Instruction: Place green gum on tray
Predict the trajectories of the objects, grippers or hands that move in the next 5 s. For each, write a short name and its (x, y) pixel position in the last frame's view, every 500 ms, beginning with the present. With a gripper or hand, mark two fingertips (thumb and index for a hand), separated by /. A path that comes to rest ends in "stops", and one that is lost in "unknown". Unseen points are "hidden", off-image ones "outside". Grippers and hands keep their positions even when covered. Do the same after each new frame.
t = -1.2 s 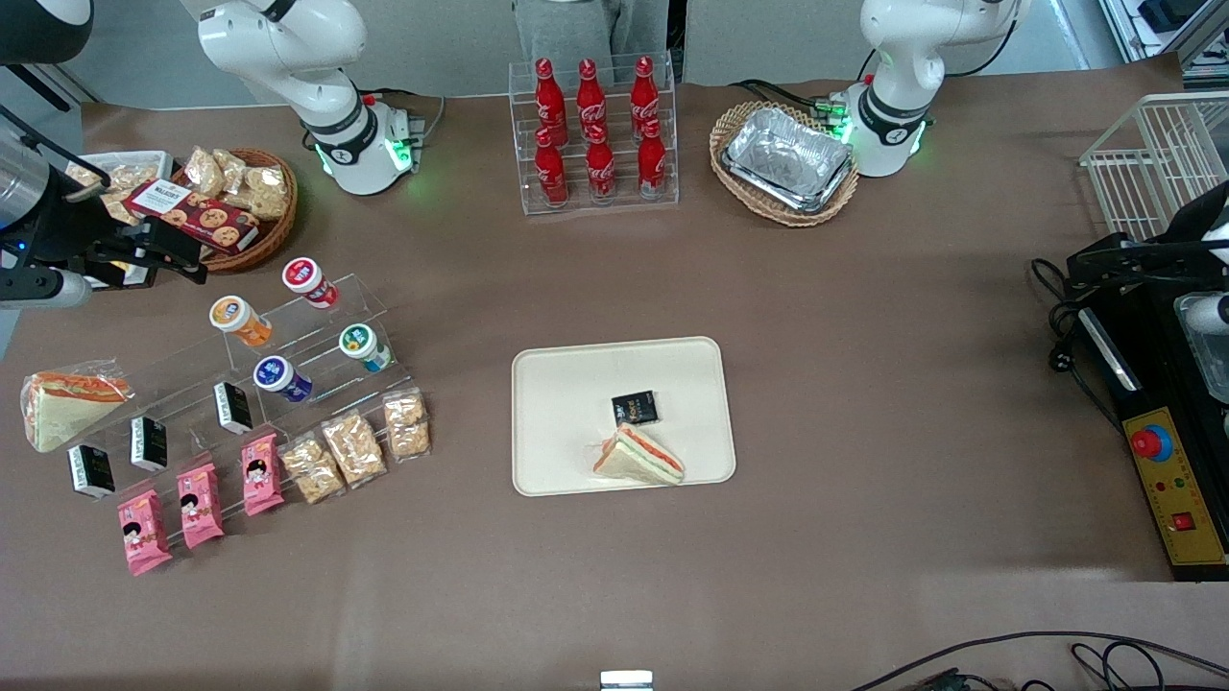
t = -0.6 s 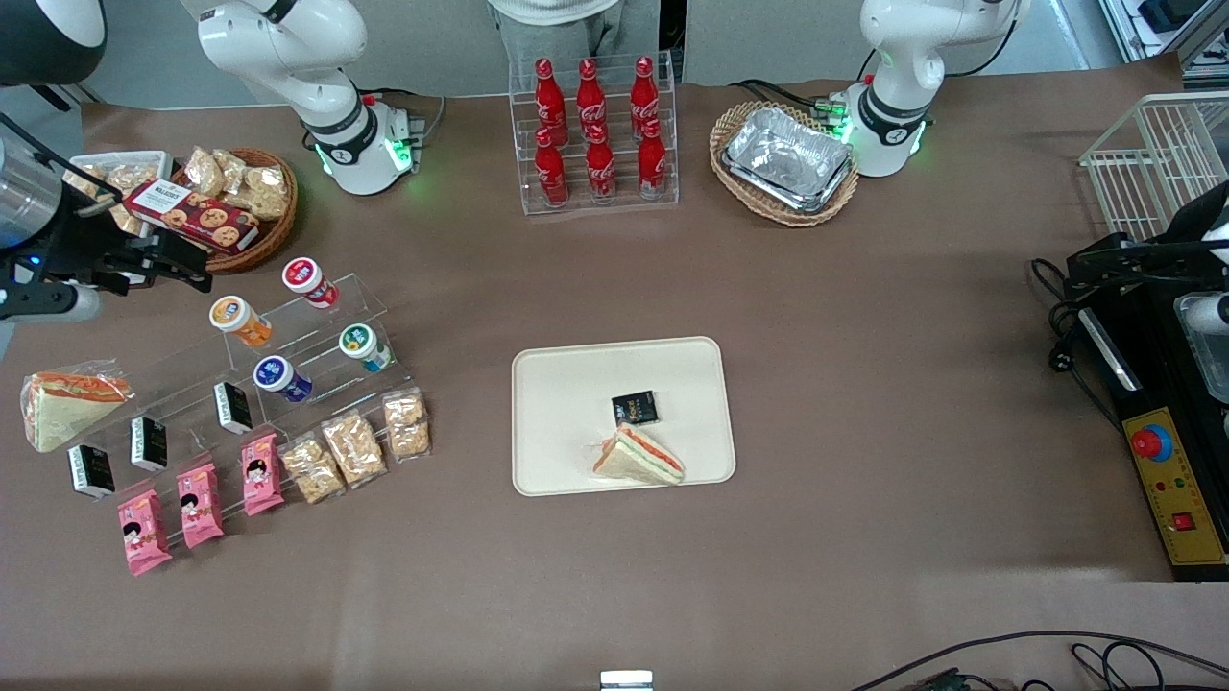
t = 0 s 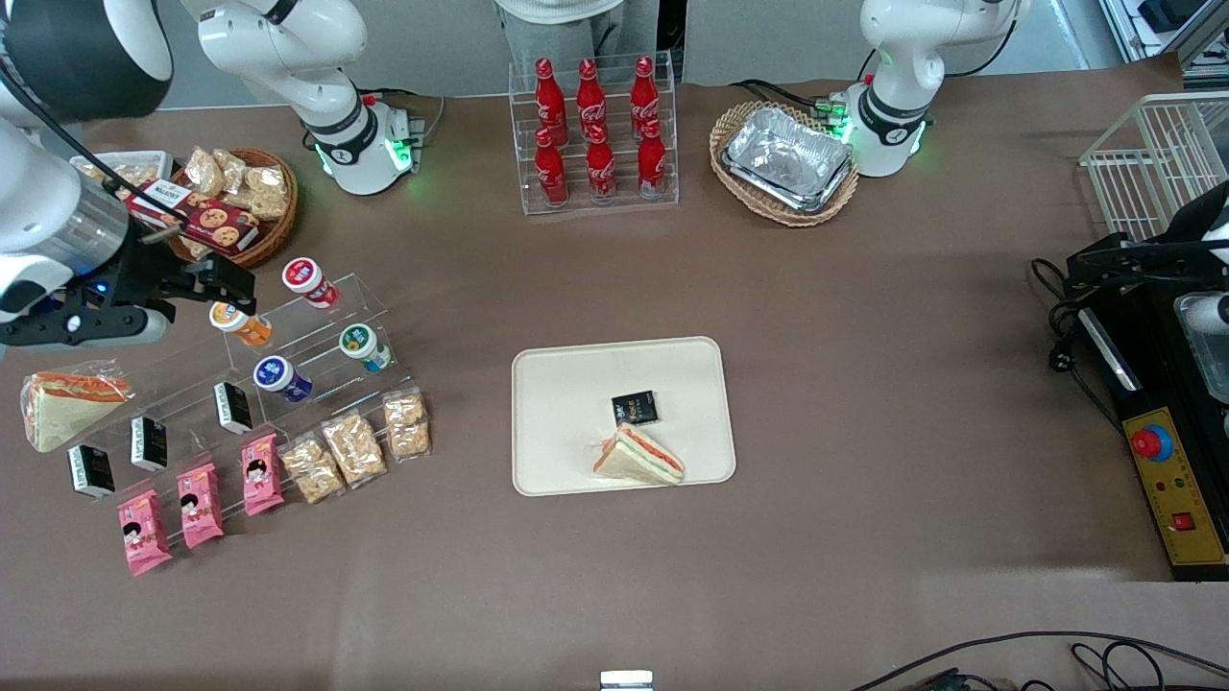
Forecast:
green gum bottle: (363, 345) (363, 345) (363, 345) (363, 345) (363, 345) (363, 345) (366, 345) (371, 347) (356, 330) (341, 311) (372, 266)
human hand on the left: outside outside outside outside outside outside outside (603, 6)/(607, 23) (581, 14)/(585, 33) (558, 23)/(562, 42) (549, 20)/(554, 37)
gripper: (178, 315)/(252, 308) (220, 335)/(289, 327) (257, 342)/(320, 335) (295, 342)/(352, 334) (316, 341)/(371, 333) (325, 341)/(377, 333) (342, 341)/(388, 333) (348, 341)/(386, 335) (348, 342)/(380, 336) (314, 304)/(351, 298) (341, 245)/(384, 238)

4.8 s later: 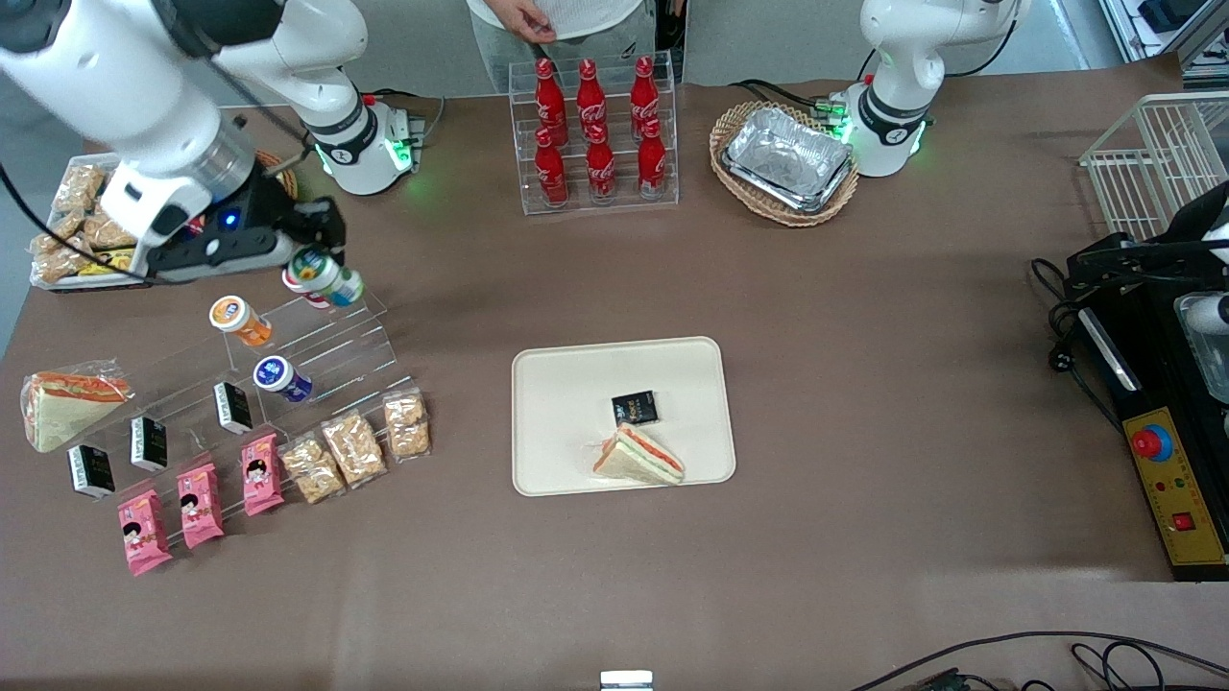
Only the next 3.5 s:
green gum bottle: (326, 278) (457, 246) (519, 317) (545, 368) (560, 376) stops
human hand on the right: (666, 8)/(672, 17) outside outside outside outside outside outside (632, 34)/(639, 47)
gripper: (299, 267)/(341, 260) (431, 232)/(473, 229) (495, 306)/(533, 307) (519, 358)/(551, 363) (548, 366)/(578, 372) (540, 364)/(584, 373) (531, 357)/(581, 368) (512, 330)/(572, 337)

